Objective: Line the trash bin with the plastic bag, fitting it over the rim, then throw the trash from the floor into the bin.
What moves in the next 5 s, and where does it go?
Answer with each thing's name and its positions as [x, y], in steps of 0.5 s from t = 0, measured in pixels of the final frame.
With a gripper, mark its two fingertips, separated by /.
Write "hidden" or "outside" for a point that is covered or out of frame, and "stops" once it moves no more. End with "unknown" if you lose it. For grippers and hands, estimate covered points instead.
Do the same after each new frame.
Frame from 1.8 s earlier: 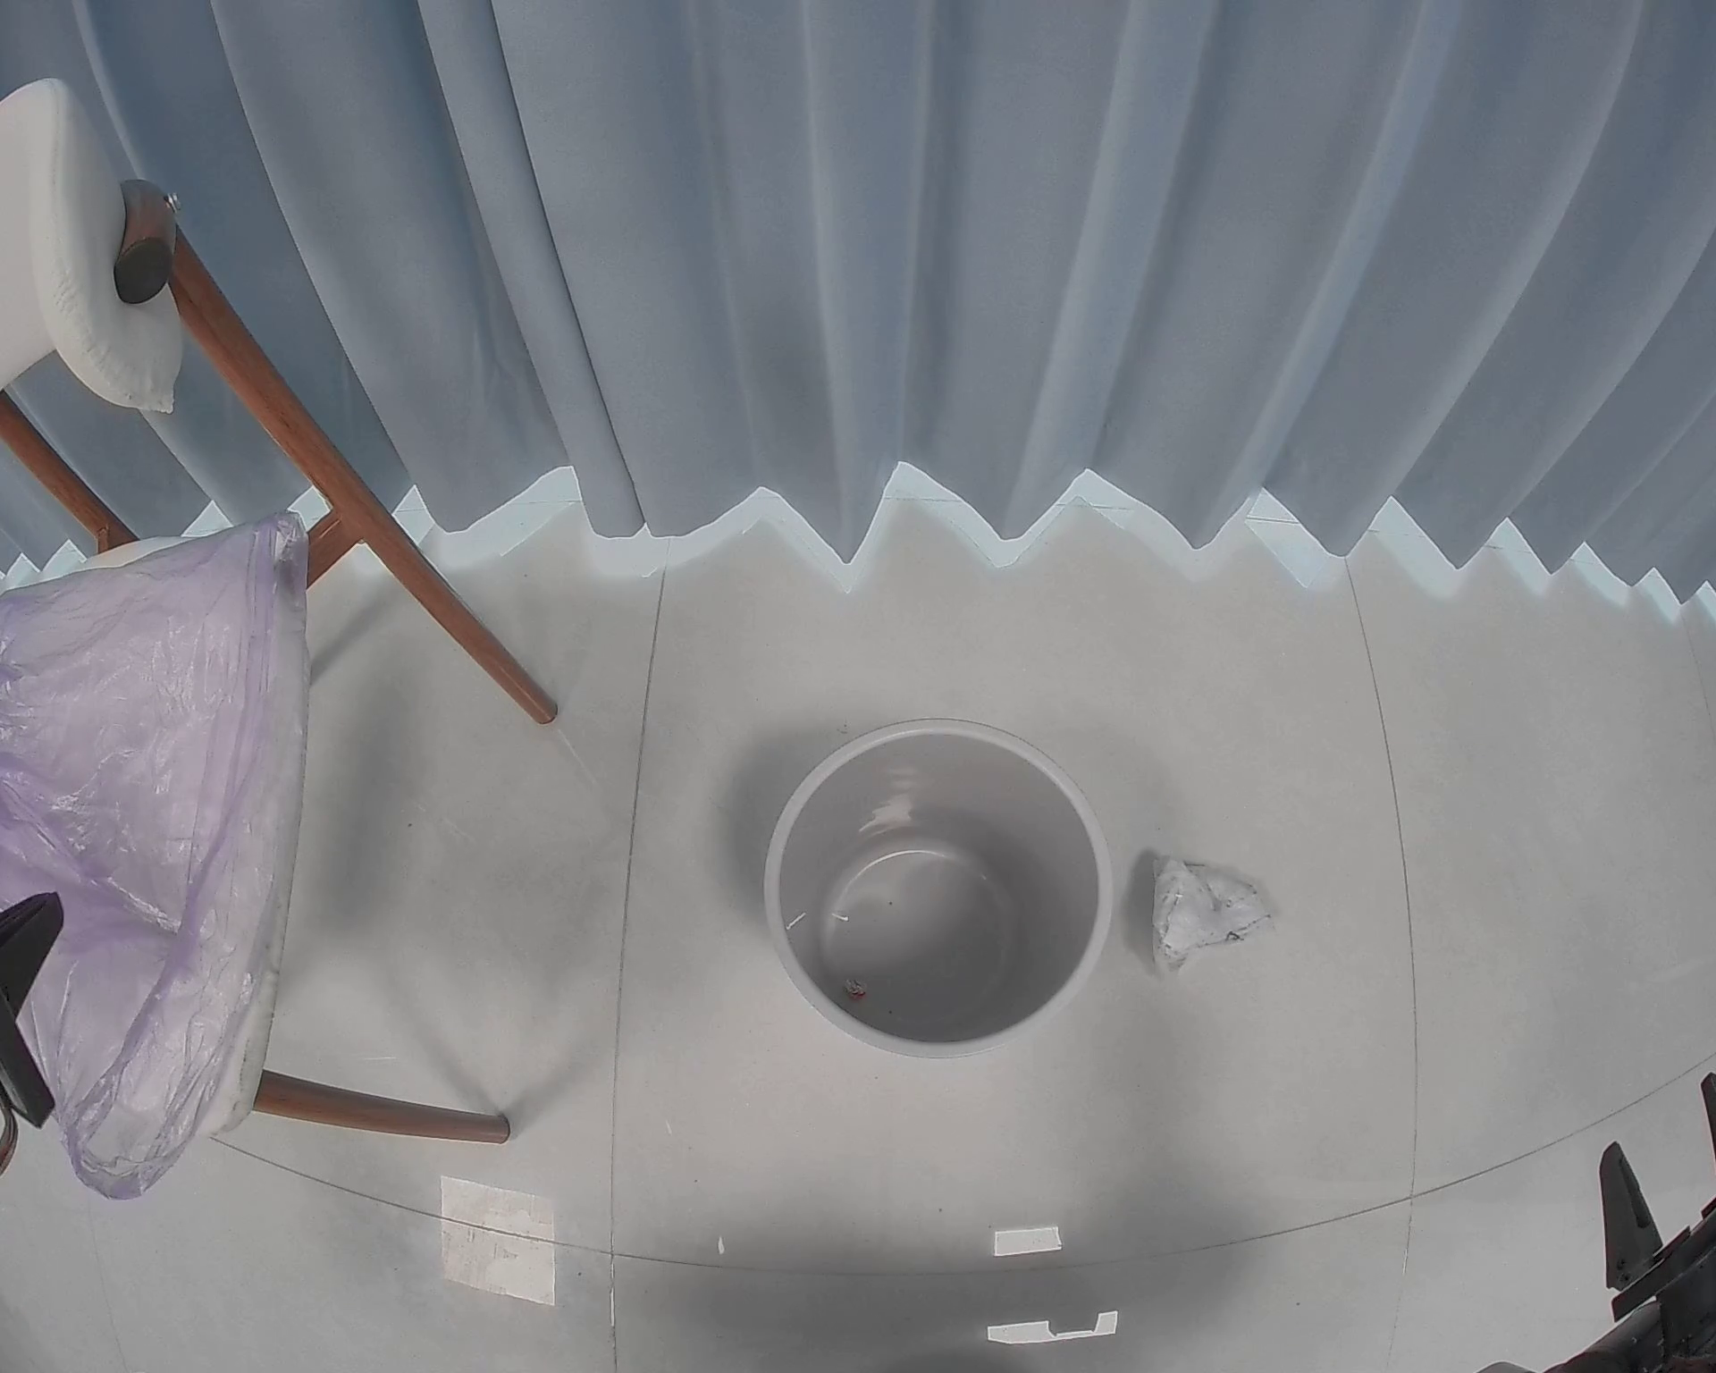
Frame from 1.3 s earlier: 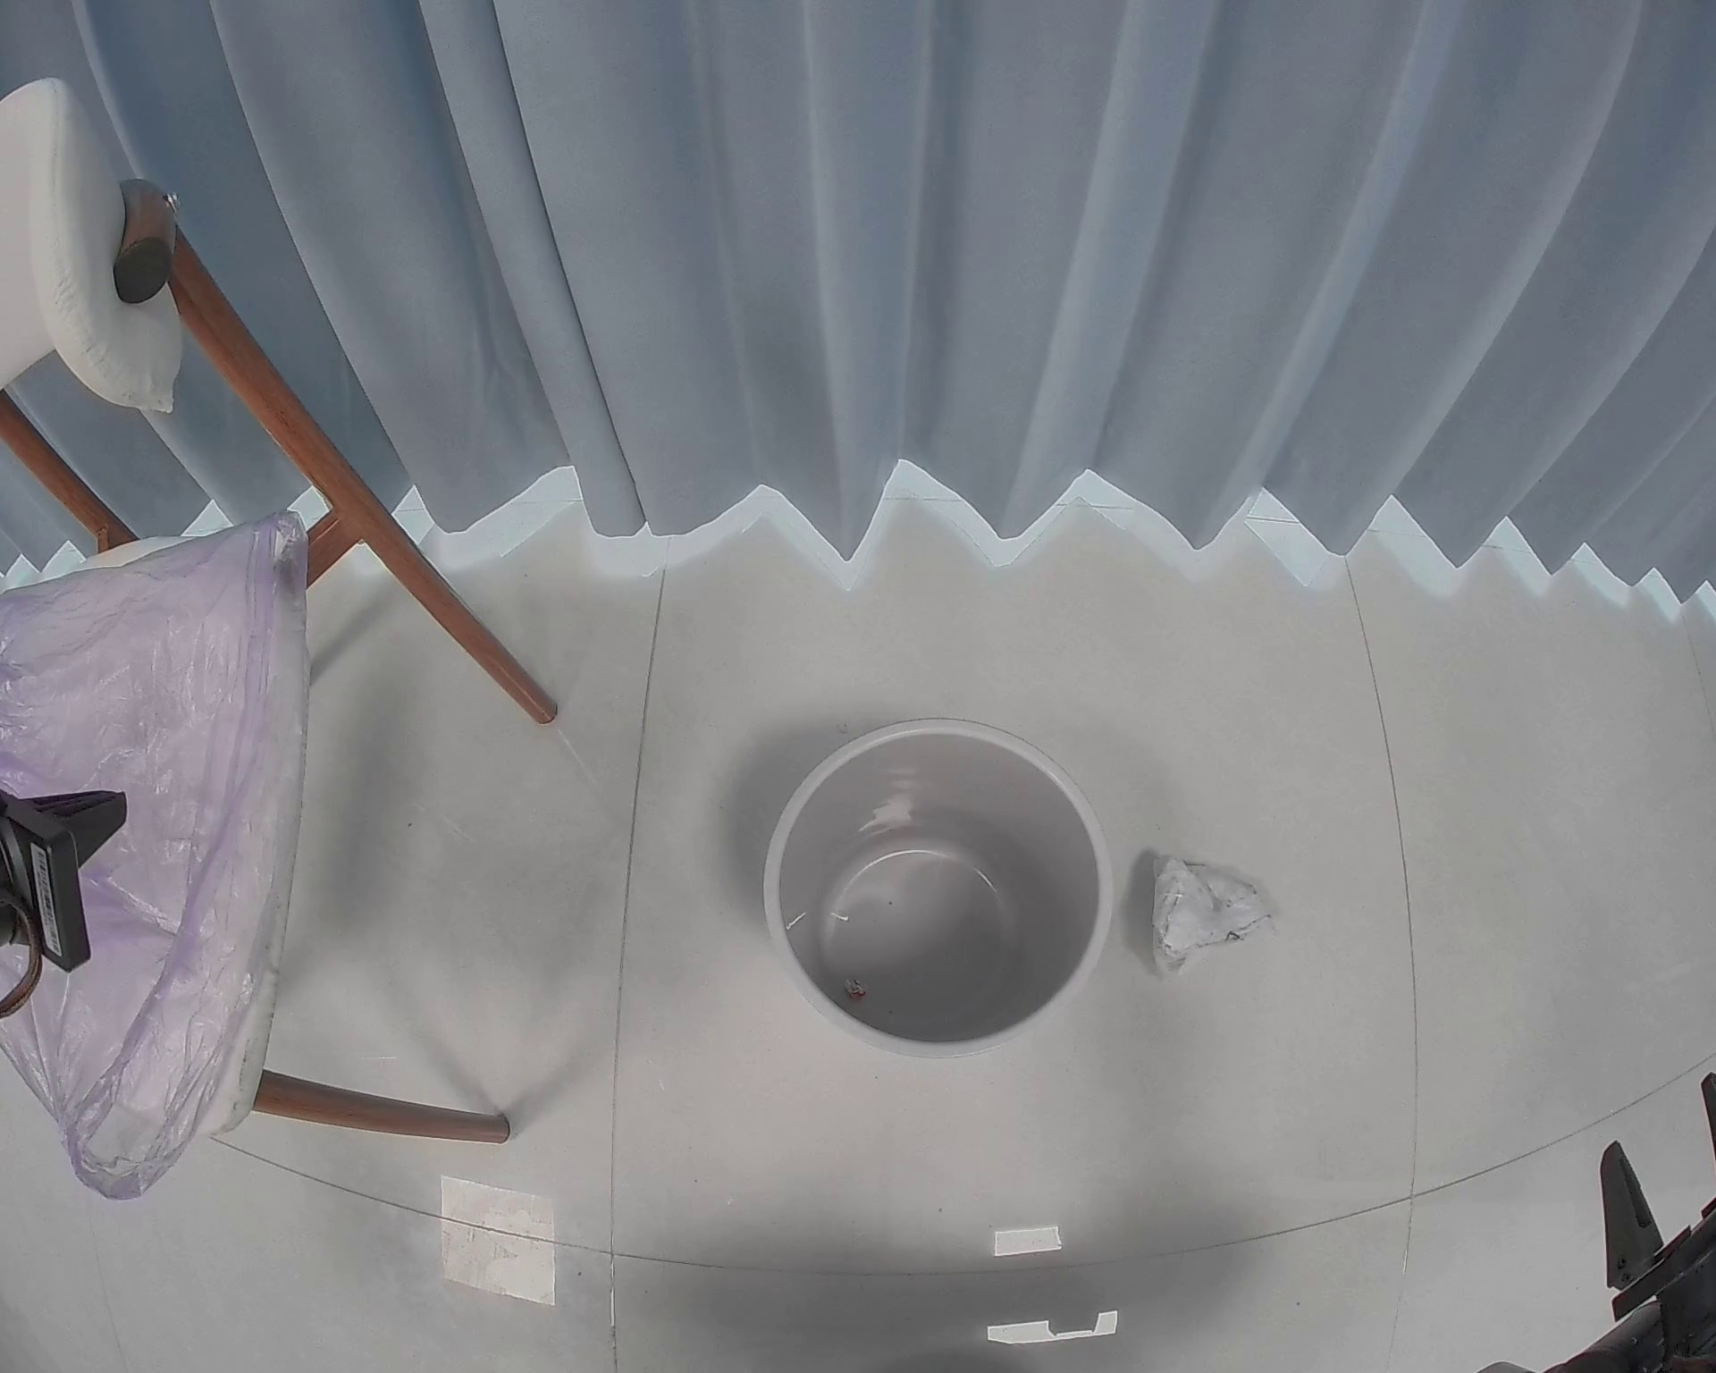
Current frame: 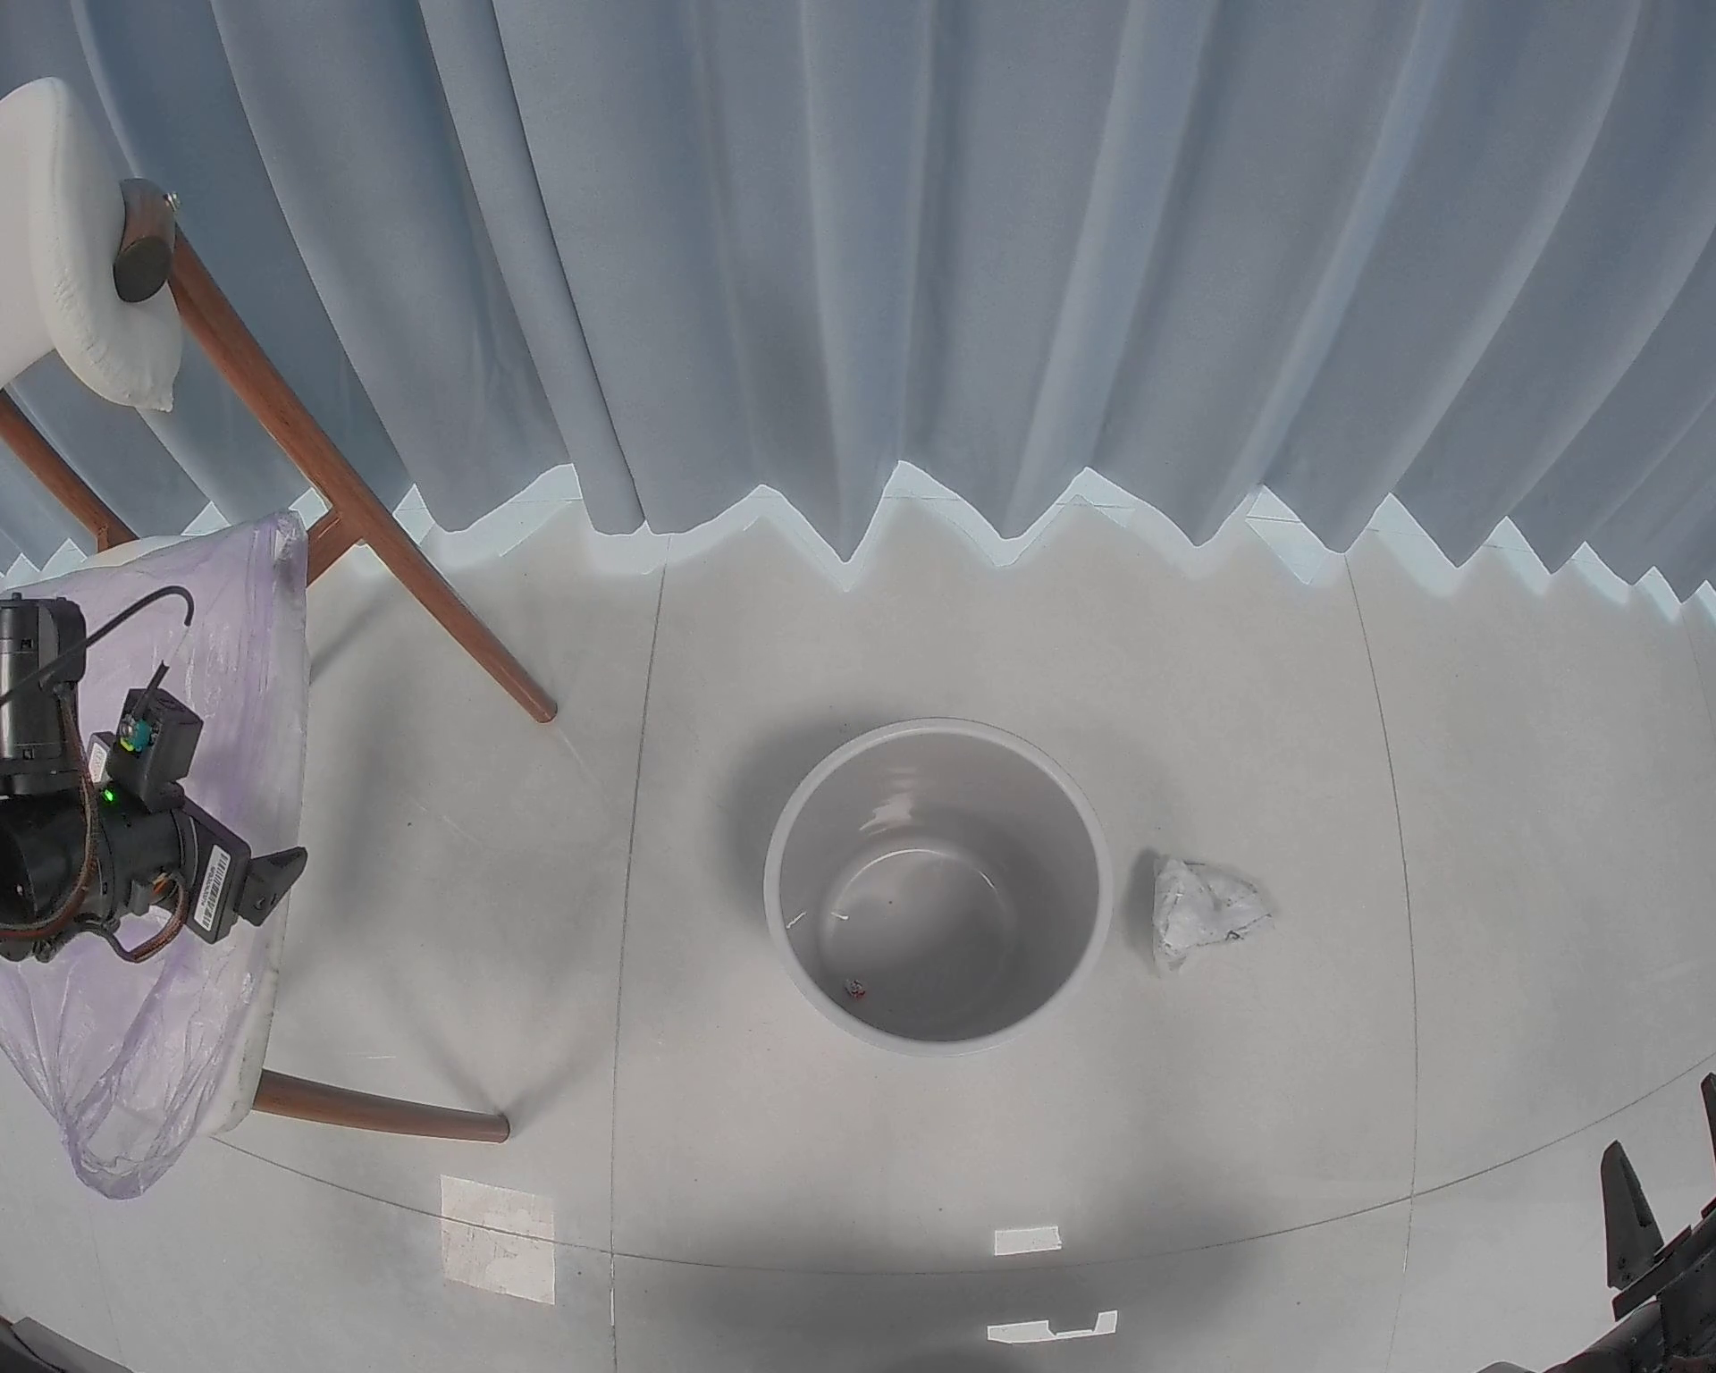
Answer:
purple plastic bag: [129, 818] [129, 818] [121, 815] [210, 824] [311, 829] [589, 828] [844, 820] [960, 844] [1050, 880] [1100, 933] [1150, 987]
robot's left gripper: [178, 767]/[296, 855] [183, 773]/[266, 833] [215, 781]/[223, 786] [310, 714]/[317, 719] [461, 631]/[470, 636] [824, 593]/[836, 601] [1059, 625]/[1072, 633] [1036, 669]/[1049, 676] [1249, 823]/[1264, 833] [1199, 809]/[1214, 817] [1346, 904]/[1360, 913]

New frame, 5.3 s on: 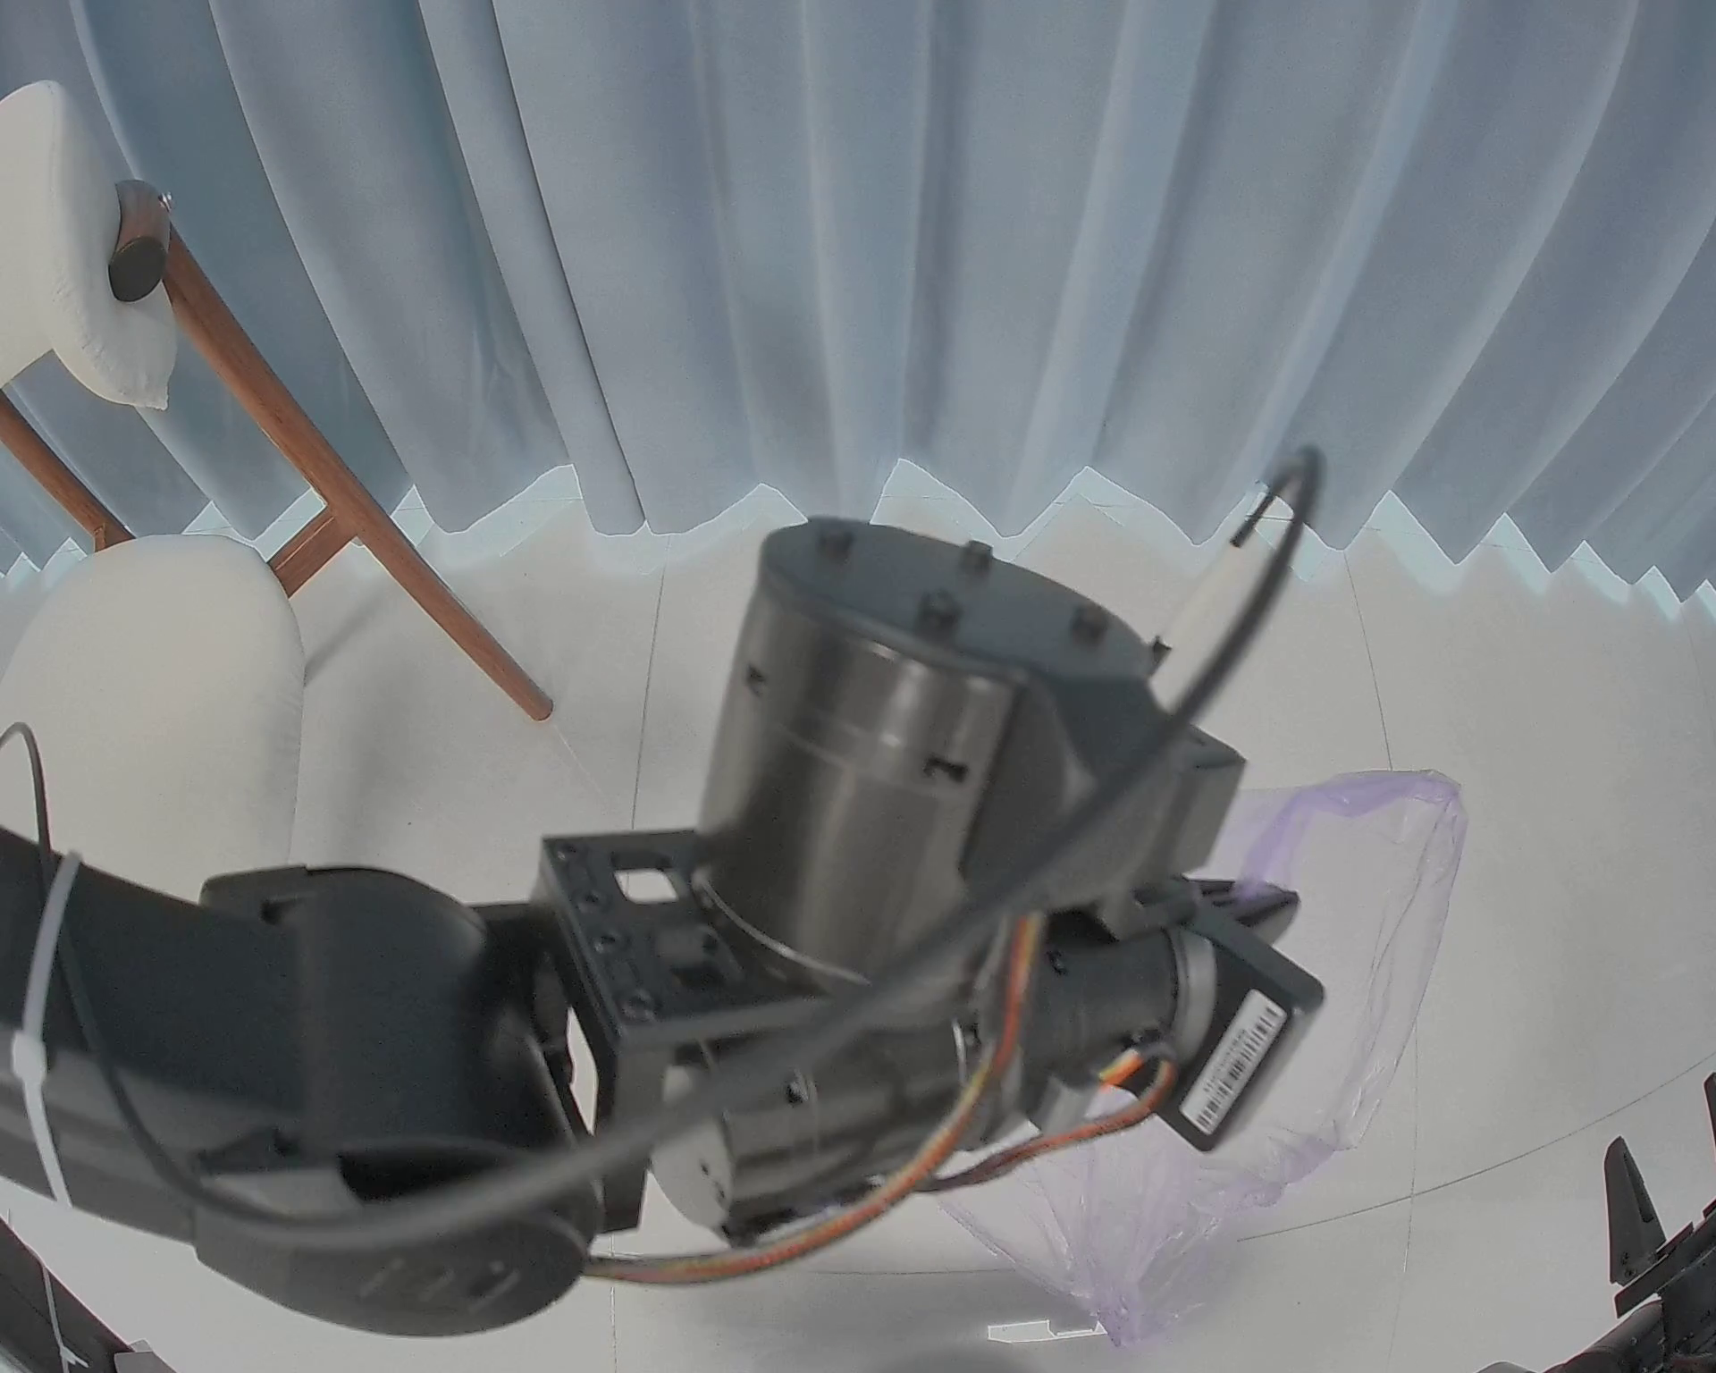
purple plastic bag: [1180, 1019] [1106, 943] [1064, 881] [1030, 823] [1022, 823] [1008, 823] [995, 810] [998, 810] [992, 799] [998, 810] [1013, 850]
grey trash bin: hidden [938, 885] [938, 885] [938, 885] [938, 885] [938, 885] [938, 885] [938, 885] [938, 885] [936, 893] [998, 979]
robot's left gripper: [1272, 896]/[1285, 904] [948, 726]/[957, 735] [779, 670]/[787, 675] [785, 666]/[793, 671] [783, 700]/[791, 705] [740, 705]/[748, 710] [711, 691]/[719, 696] [732, 711]/[740, 715] [731, 717]/[738, 721] [726, 720]/[734, 725] [715, 755]/[723, 757]
robot's right gripper: [1619, 1145]/[1708, 1088] [1614, 1150]/[1706, 1088] [1610, 1155]/[1703, 1088] [1649, 1042]/[1702, 996] [1447, 890]/[1507, 897] [1263, 773]/[1330, 764] [1252, 781]/[1300, 775] [1216, 808]/[1258, 814] [1191, 771]/[1194, 772] [1201, 791]/[1203, 792] [1212, 769]/[1215, 771]

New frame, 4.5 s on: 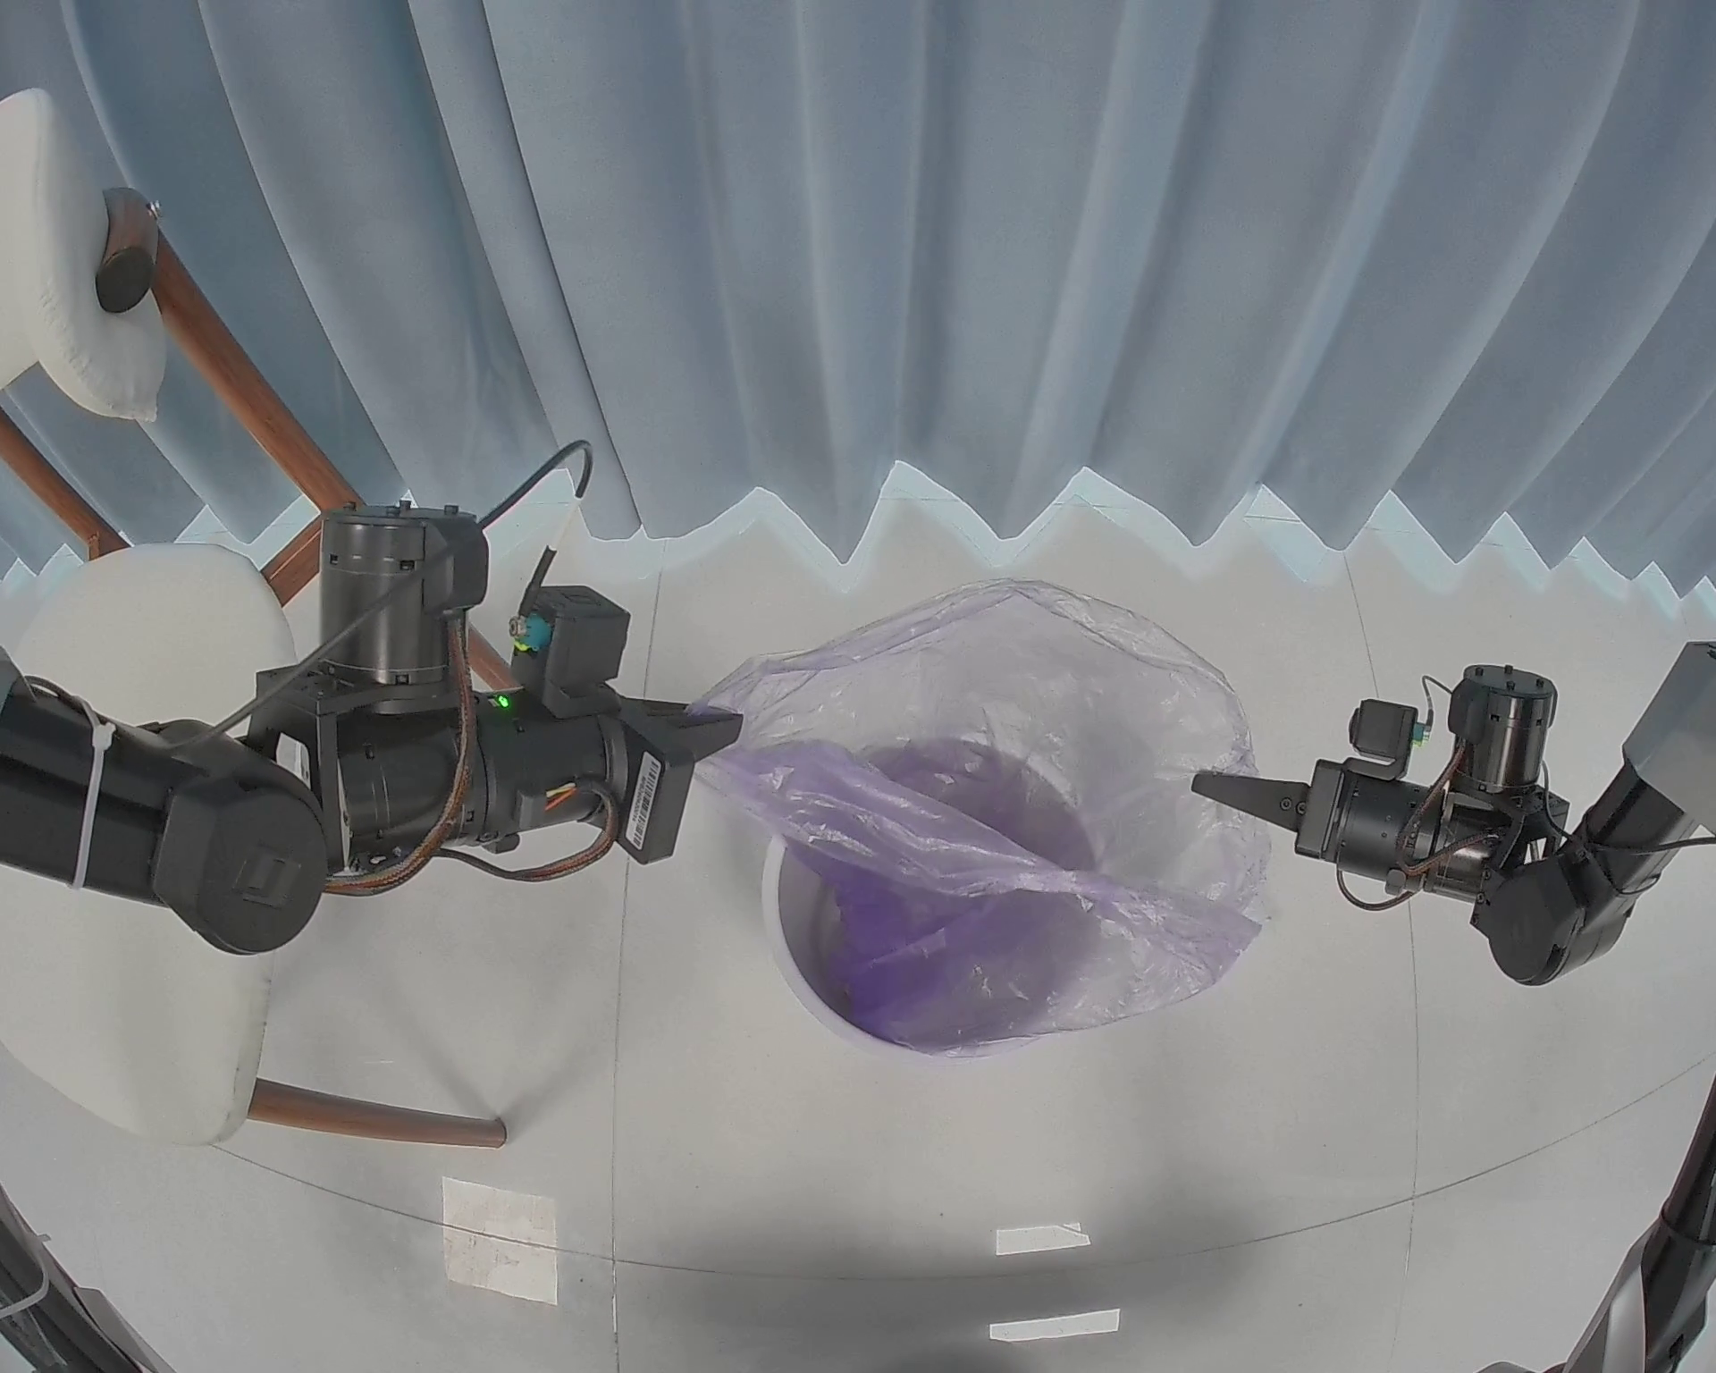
purple plastic bag: [998, 810] [1013, 850] [1040, 880] [1016, 896] [1000, 947] [998, 963] [998, 968] [996, 971] [1003, 968] [997, 969] [975, 969]
grey trash bin: [936, 893] [998, 979] [1000, 987] [1000, 987] [1000, 987] [1000, 987] [1000, 987] [1000, 987] [1000, 987] [997, 987] [979, 984]
robot's left gripper: [726, 720]/[734, 725] [715, 755]/[723, 757] [750, 805]/[758, 806] [736, 832]/[744, 831] [717, 921]/[724, 922] [721, 956]/[727, 956] [736, 984]/[743, 984] [739, 1018]/[746, 1019] [760, 1036]/[767, 1037] stops
robot's right gripper: [1201, 791]/[1203, 792] [1212, 769]/[1215, 771] [1234, 762]/[1237, 764] [1203, 777]/[1207, 779] [1185, 857]/[1189, 859] [1178, 885]/[1182, 887] [1172, 896]/[1176, 899] [1184, 904]/[1208, 920] [1235, 814]/[1285, 916] [1152, 847]/[1211, 960] [1129, 900]/[1150, 934]

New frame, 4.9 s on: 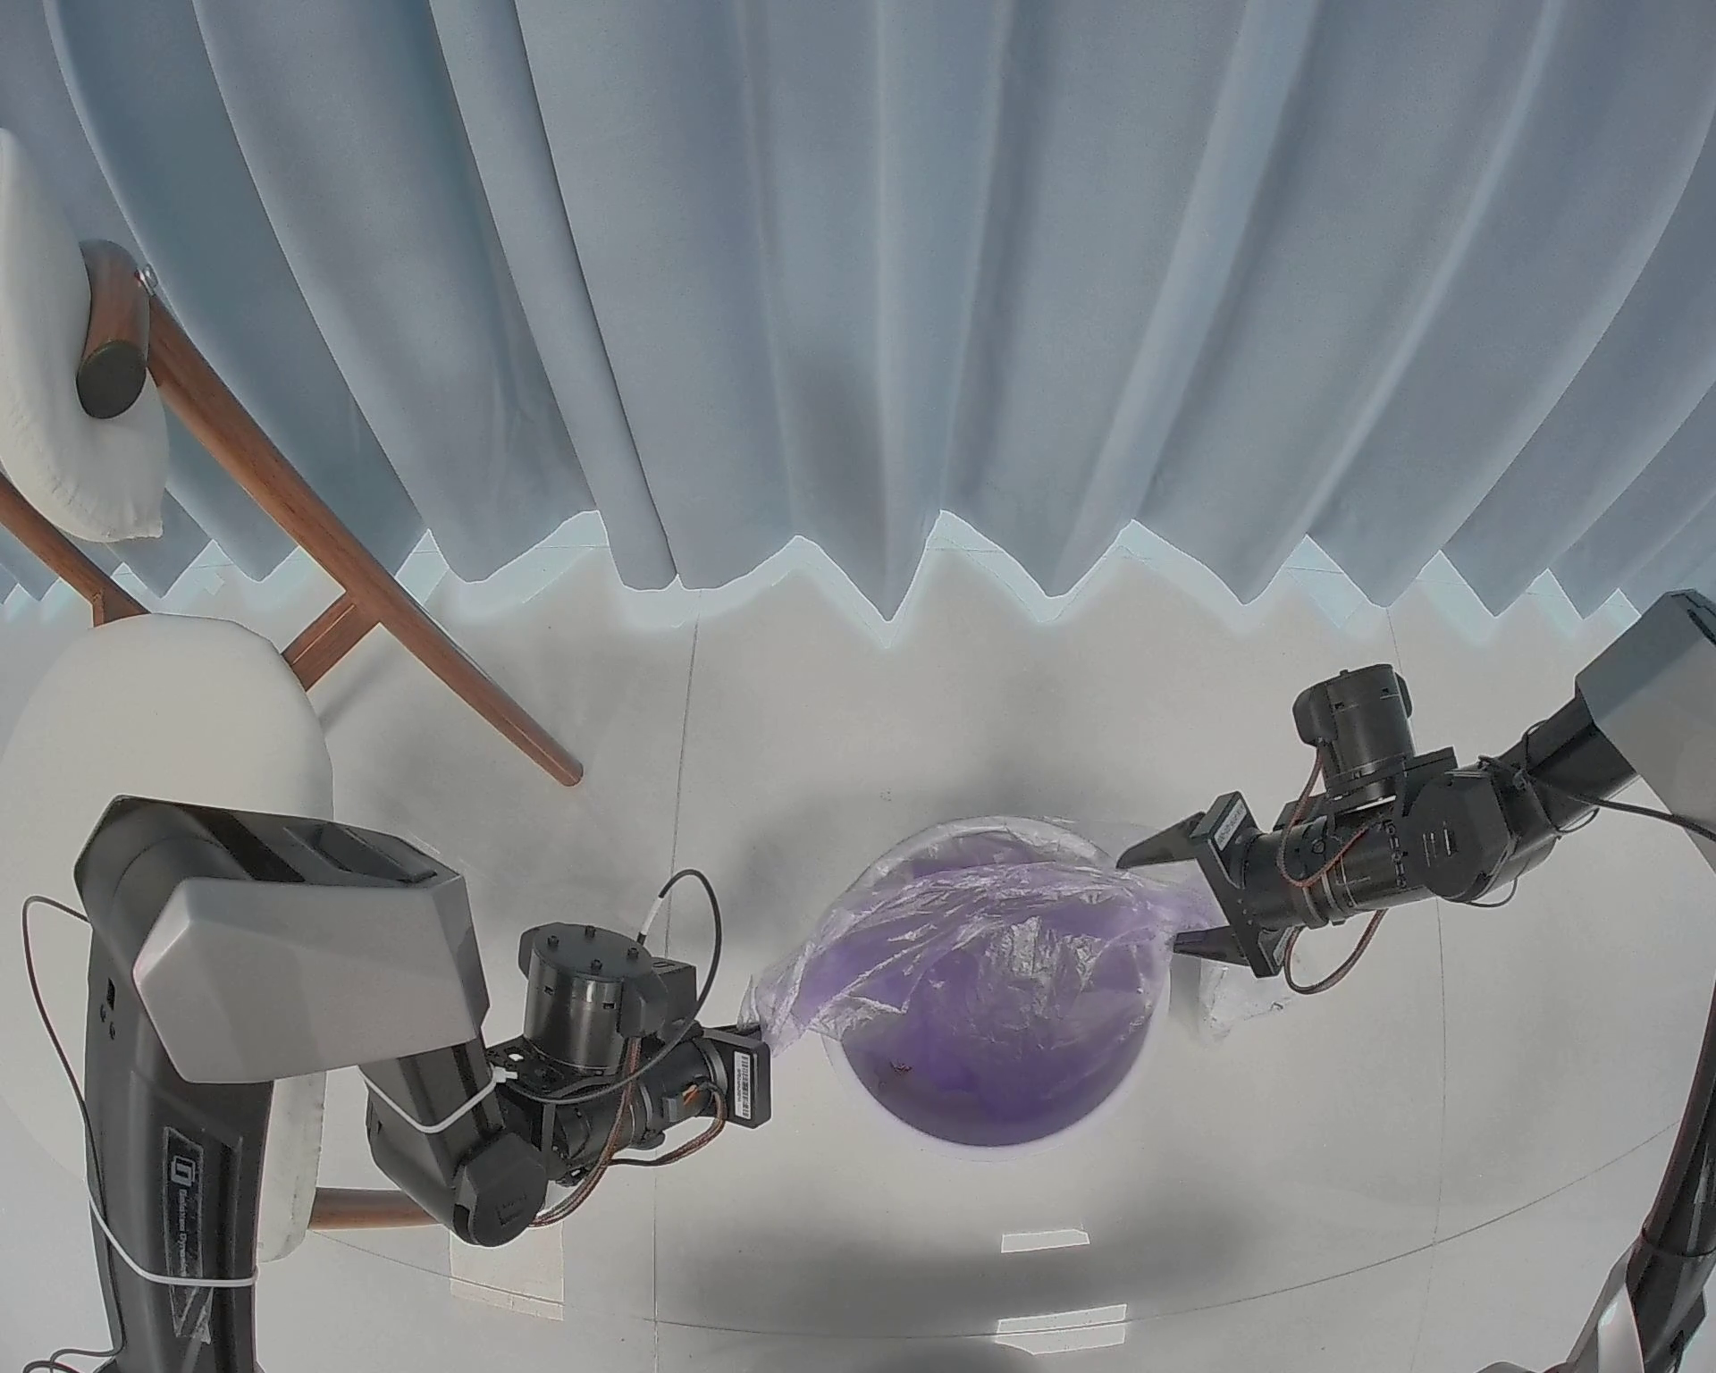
purple plastic bag: [987, 971] [961, 968] [963, 966] [969, 962] [976, 961] [988, 971] [994, 1013] [995, 1019] [995, 1015] [995, 1011] [992, 971]
grey trash bin: [992, 987] [968, 983] [971, 984] [971, 984] [971, 984] [971, 985] [971, 987] [971, 987] [971, 987] [970, 984] [968, 943]
robot's left gripper: [762, 1029]/[769, 1030] [723, 1011]/[761, 1019] [632, 981]/[741, 977] [742, 865]/[865, 900] [807, 892]/[919, 950] [879, 1035]/[885, 1040] [881, 1248]/[886, 1253] [826, 1285]/[831, 1290] [813, 1292]/[819, 1296] [772, 1266]/[901, 1297] [783, 1210]/[911, 1213]
robot's right gripper: [1125, 871]/[1171, 948] [1114, 924]/[1119, 930] [1125, 924]/[1130, 930] [1137, 921]/[1141, 926] [1141, 915]/[1146, 921] [1161, 983]/[1166, 988] [1180, 1070]/[1186, 1074] [1182, 1074]/[1188, 1076] [1178, 1089]/[1183, 1091] [1178, 1090]/[1183, 1092] [1172, 1065]/[1177, 1067]

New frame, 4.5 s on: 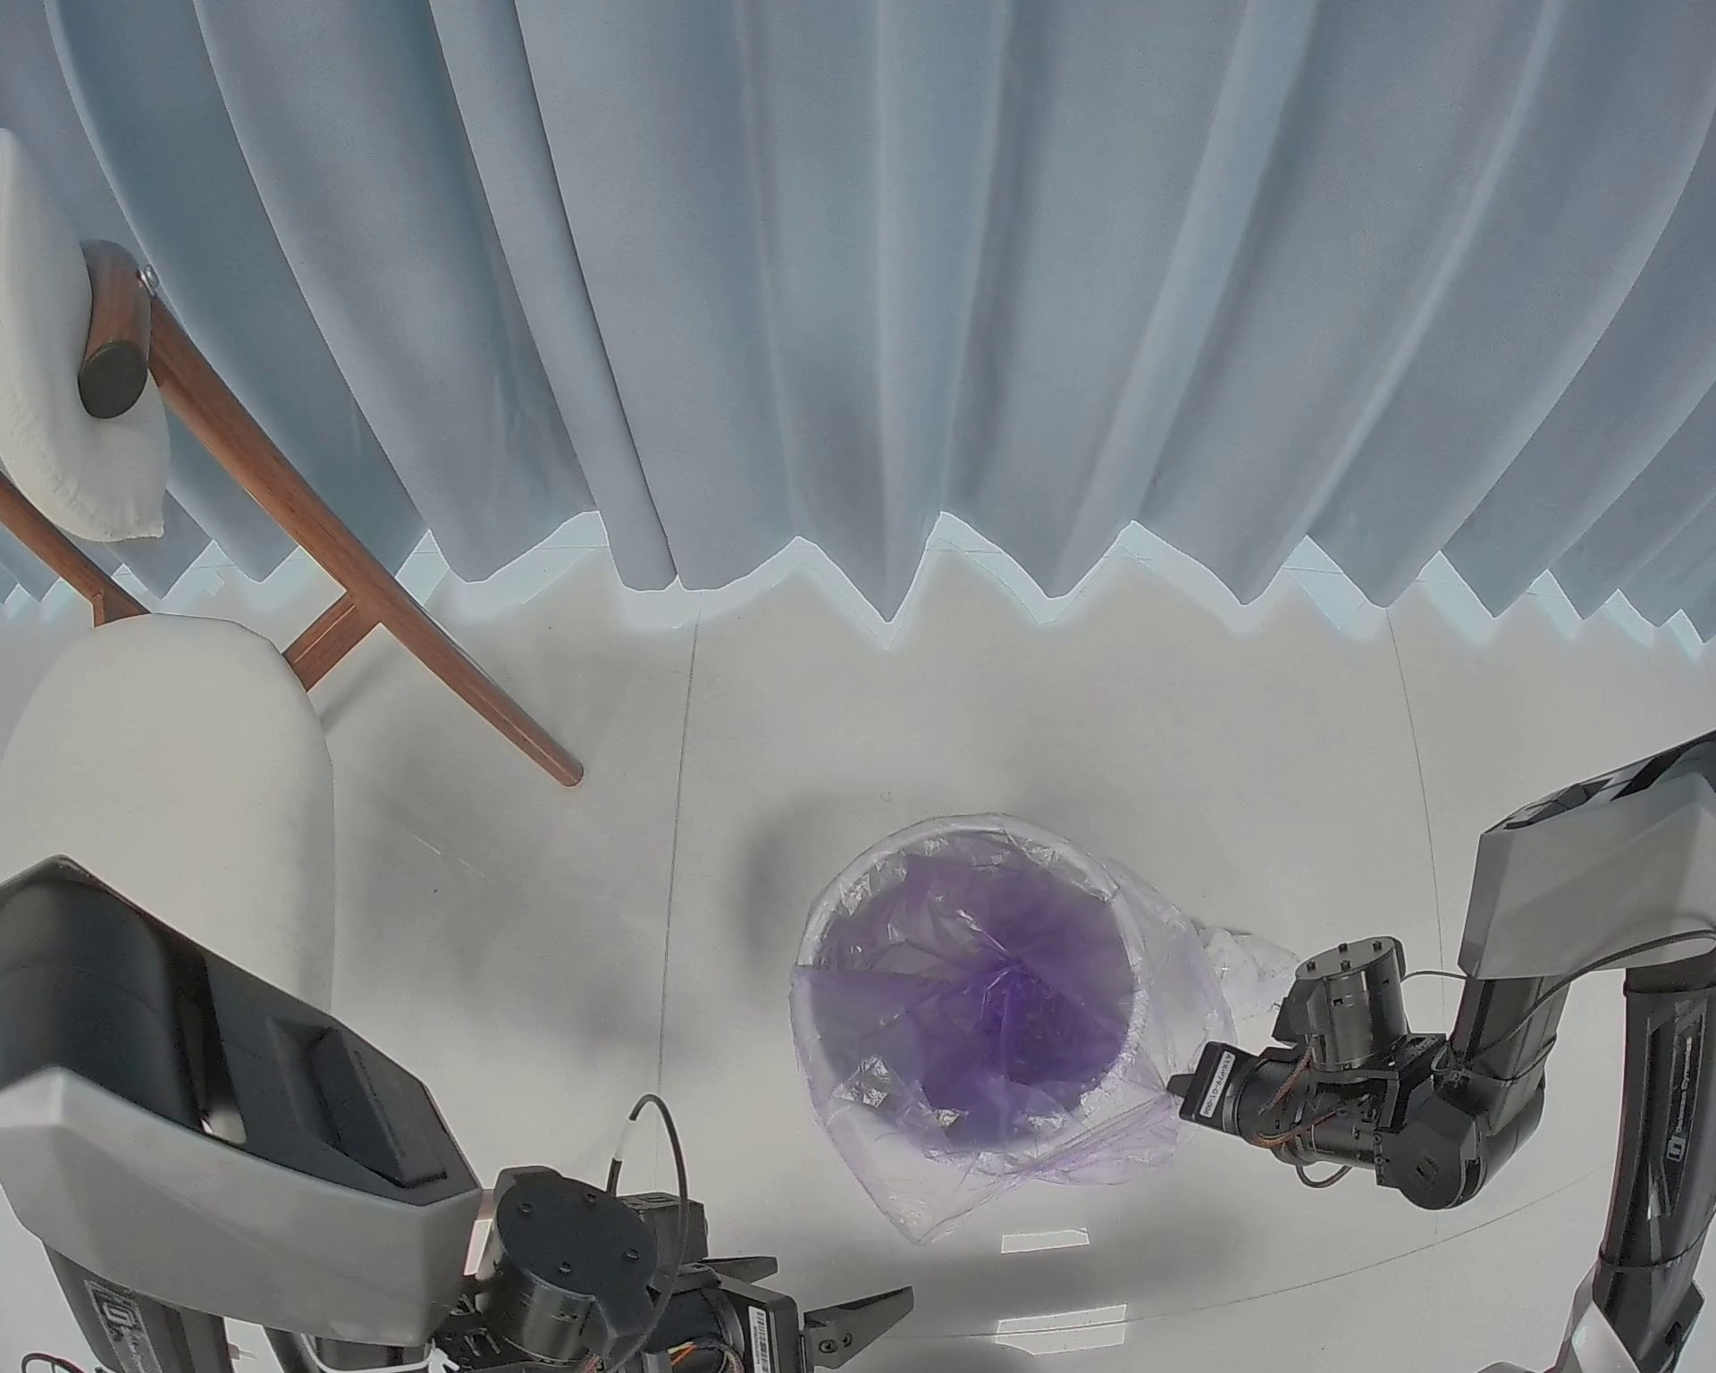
purple plastic bag: [995, 1014] [992, 973] [990, 933] [989, 929] [987, 936] [982, 939] [979, 929] [975, 919] [971, 912] stops
grey trash bin: [971, 987] [968, 945] [965, 904] stops
robot's left gripper: [772, 1266]/[902, 1298] [782, 1212]/[910, 1218] [805, 1137]/[923, 1122] [813, 1075]/[901, 1044] [851, 1087]/[857, 1085] [811, 1141]/[817, 1140] [786, 1156]/[792, 1155] [761, 1100]/[766, 1099] [739, 1084]/[745, 1083] [749, 1069]/[754, 1068] [759, 1069]/[764, 1068]
robot's right gripper: [1178, 1090]/[1183, 1092] [1172, 1065]/[1178, 1067] [1166, 1043]/[1172, 1045] [1167, 1045]/[1172, 1047] [1167, 1044]/[1173, 1046] [1174, 1060]/[1179, 1062] [1175, 1070]/[1181, 1071] [1178, 1018]/[1183, 1019] [1159, 984]/[1164, 985] [1144, 983]/[1150, 983] [1140, 985]/[1146, 986]

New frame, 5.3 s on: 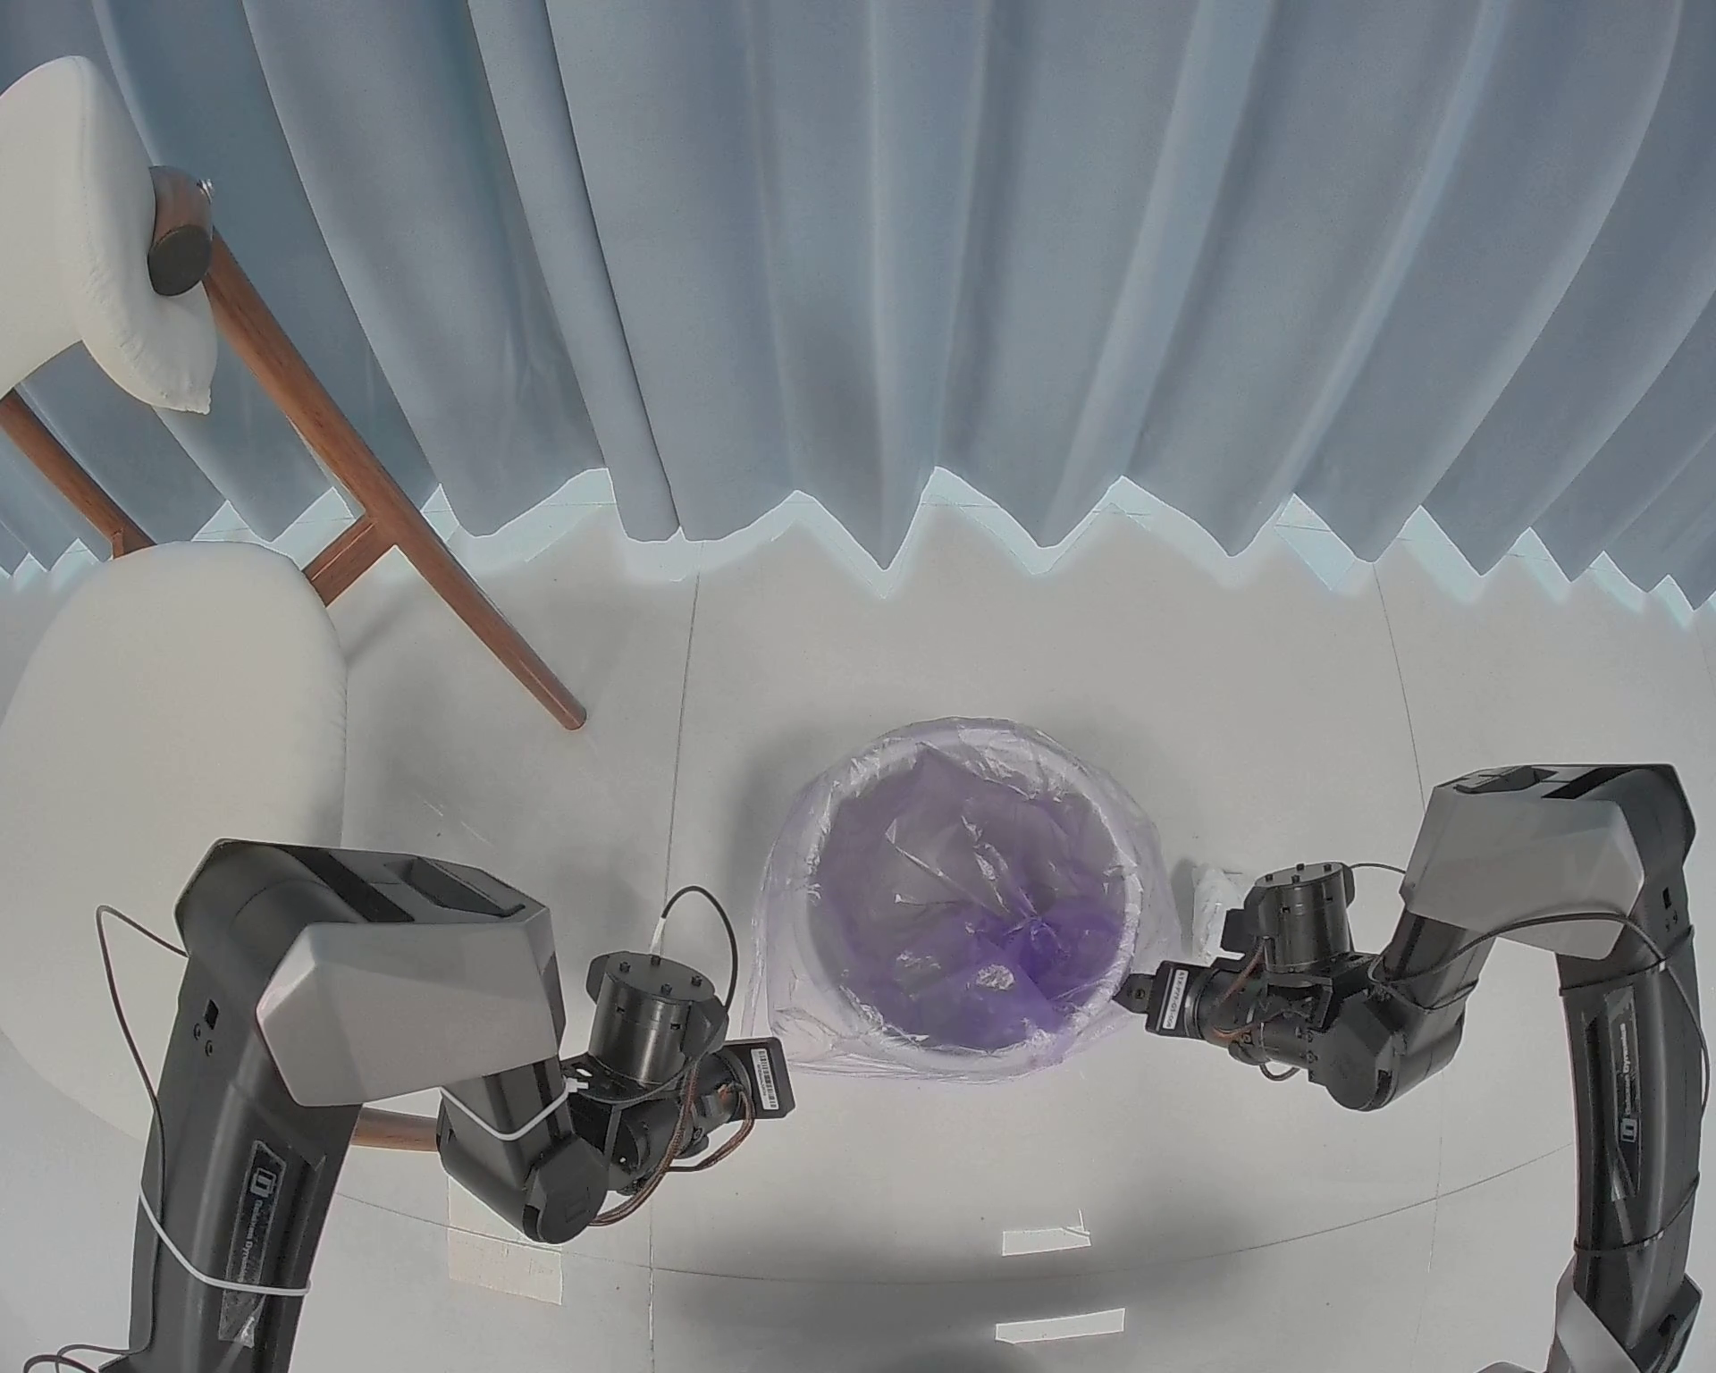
purple plastic bag: [963, 904] [966, 908] [968, 909] [968, 909] [968, 909] [968, 909] [940, 911] [944, 935] [1001, 960] [1009, 962] [981, 947]
grey trash bin: [968, 896] [966, 898] [965, 898] [965, 898] [965, 898] [965, 898] [942, 907] [943, 930] [1000, 967] [1013, 976] [987, 952]
robot's left gripper: [759, 1049]/[765, 1049] [740, 1072]/[765, 1071] [644, 1103]/[766, 1102] [534, 999]/[662, 1006] [335, 823]/[444, 820] [302, 802]/[404, 795] [304, 811]/[408, 804] [309, 812]/[413, 808] [345, 841]/[450, 840] [379, 864]/[489, 869] [387, 877]/[497, 881]
robot's right gripper: [1106, 987]/[1189, 998] [1225, 972]/[1308, 998] [1298, 897]/[1360, 963] [1177, 885]/[1254, 965] [1049, 920]/[1144, 989] [1004, 959]/[1103, 1020] [1047, 987]/[1060, 994] [1066, 935]/[1081, 937] [1110, 904]/[1122, 895] [1073, 862]/[1083, 852] [1023, 843]/[1053, 813]

